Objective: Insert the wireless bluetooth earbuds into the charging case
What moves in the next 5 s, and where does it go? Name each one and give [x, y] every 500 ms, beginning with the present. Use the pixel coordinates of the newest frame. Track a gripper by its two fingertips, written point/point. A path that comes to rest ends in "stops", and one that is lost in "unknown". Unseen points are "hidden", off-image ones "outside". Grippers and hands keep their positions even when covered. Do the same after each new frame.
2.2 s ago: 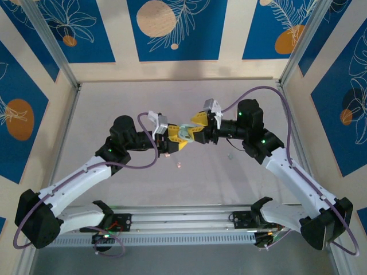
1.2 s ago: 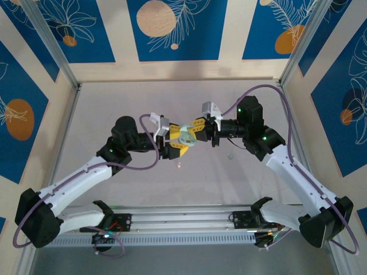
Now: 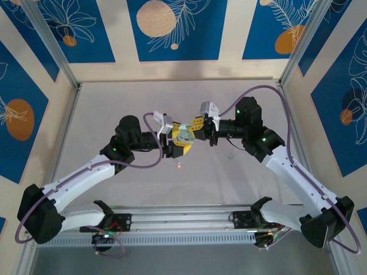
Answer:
robot's left gripper: [189, 132]/[191, 145] [189, 133]/[191, 145] [190, 135]/[191, 143] [190, 134]/[191, 141] [187, 132]/[189, 139] stops
robot's right gripper: [187, 129]/[188, 127] [187, 129]/[188, 126] [187, 130]/[189, 124] [190, 129]/[195, 118] [234, 122]/[241, 126] [230, 148]/[237, 153] [224, 146]/[232, 150] [225, 150]/[233, 154] [214, 150]/[221, 152] [219, 147]/[228, 152] [217, 153]/[226, 158]

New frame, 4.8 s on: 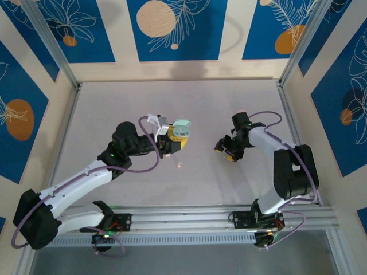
mint green earbud: [225, 157] [226, 157] [227, 156] [227, 156] [227, 156] [227, 156] [227, 156] [227, 155] [227, 156] [226, 156] [219, 150]
robot's right gripper: [217, 151]/[226, 157] [217, 154]/[227, 159] [219, 150]/[228, 155] [222, 149]/[230, 153] [222, 150]/[229, 152] [223, 153]/[228, 154] [223, 153]/[229, 154] [222, 151]/[228, 152] [223, 152]/[228, 153] [223, 153]/[227, 153] [220, 149]/[223, 150]

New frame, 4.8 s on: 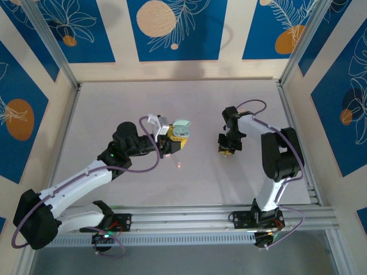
mint green earbud: [225, 156] [211, 141] [203, 132] [195, 124] [187, 127] [180, 129] [176, 131] stops
robot's right gripper: [222, 152]/[226, 153] [210, 136]/[212, 138] [206, 122]/[206, 124] [195, 118]/[195, 120] [183, 126]/[184, 127] [177, 127]/[179, 127] [176, 126]/[178, 127] [176, 127]/[178, 127] [175, 127]/[179, 127] [175, 128]/[179, 128] [176, 129]/[182, 128]

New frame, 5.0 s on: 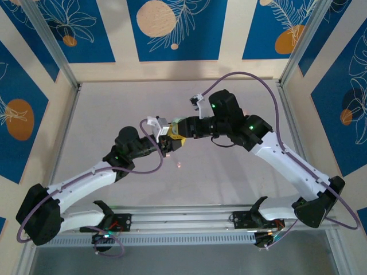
mint green charging case: [179, 127] [177, 124] [176, 125] [176, 125] [176, 125] [176, 125] [176, 125] [174, 124] [171, 124] stops
mint green earbud: [175, 131] [174, 127] [173, 128] [173, 128] [173, 128] [173, 128] [173, 128] [171, 128] [169, 127] stops
mint green earbud: hidden hidden hidden hidden [284, 156] [283, 155] [281, 154] [279, 154] [276, 155] [274, 154] [272, 153]
robot's left gripper: [182, 129]/[186, 135] [180, 126]/[184, 132] [178, 126]/[182, 133] [179, 127]/[182, 134] [179, 127]/[182, 134] [178, 127]/[182, 134] [178, 127]/[182, 134] [178, 127]/[182, 133] [174, 126]/[178, 132] stops
robot's right gripper: [176, 129]/[182, 128] [219, 114]/[227, 114] [269, 141]/[276, 150] [276, 148]/[283, 157] [279, 148]/[286, 156] [280, 149]/[286, 155] [281, 151]/[284, 154] [268, 149]/[272, 152] [282, 144]/[288, 152] [277, 145]/[285, 152] [273, 149]/[279, 154]

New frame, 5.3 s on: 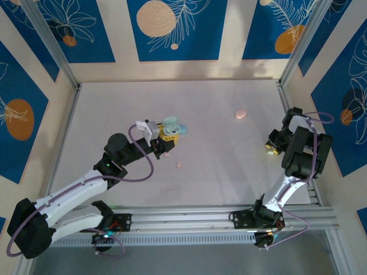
mint green charging case: [171, 126] [171, 126] [171, 126] [171, 126] [171, 126] [171, 127] [171, 126] [172, 126] [172, 127] [174, 128] [179, 130]
mint green earbud: [168, 130] [168, 130] [168, 130] [168, 130] [168, 130] [168, 131] [168, 130] [168, 130] [169, 131] [171, 132] [176, 133]
mint green earbud: [270, 153] [266, 153] [262, 153] [259, 154] [258, 154] [257, 154] [255, 154] [252, 153] [249, 152] [222, 136] [197, 133]
robot's right gripper: [269, 148]/[273, 151] [255, 146]/[259, 149] [262, 144]/[268, 149] [255, 146]/[260, 150] [247, 144]/[254, 147] [256, 150]/[261, 157] [254, 150]/[259, 155] [252, 149]/[255, 152] [249, 149]/[252, 151] [224, 134]/[227, 135] [199, 128]/[202, 128]

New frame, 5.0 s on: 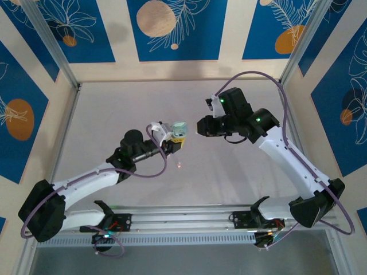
mint green earbud: [197, 133] [188, 134] [188, 133] [185, 134] hidden hidden hidden [183, 133] hidden hidden hidden
robot's right gripper: [198, 128]/[202, 128] [189, 131]/[193, 130] [189, 129]/[192, 128] [186, 129]/[190, 129] [186, 130]/[190, 130] [183, 132]/[188, 130] [182, 131]/[189, 130] [187, 128]/[195, 127] [185, 114]/[193, 116] [184, 126]/[192, 128] [183, 130]/[186, 134]

